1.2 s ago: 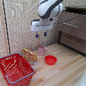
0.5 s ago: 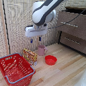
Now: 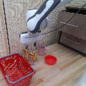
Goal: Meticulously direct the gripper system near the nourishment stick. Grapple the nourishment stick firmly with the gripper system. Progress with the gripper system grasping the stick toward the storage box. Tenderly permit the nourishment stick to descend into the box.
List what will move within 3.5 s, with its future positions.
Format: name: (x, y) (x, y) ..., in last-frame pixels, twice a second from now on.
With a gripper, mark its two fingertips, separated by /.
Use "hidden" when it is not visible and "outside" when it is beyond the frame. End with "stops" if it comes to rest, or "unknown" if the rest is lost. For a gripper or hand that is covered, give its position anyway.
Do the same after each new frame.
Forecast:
yellow granola bar box: (30, 57) (30, 57) (30, 57) (30, 56) (30, 50) (30, 41) (24, 37) (20, 34)
gripper: (35, 46)/(28, 47) (32, 49)/(25, 51) (32, 54)/(26, 56) (31, 55)/(28, 56) (31, 49)/(29, 49) (30, 38)/(29, 39) (25, 31)/(24, 31) (17, 34)/(15, 34)

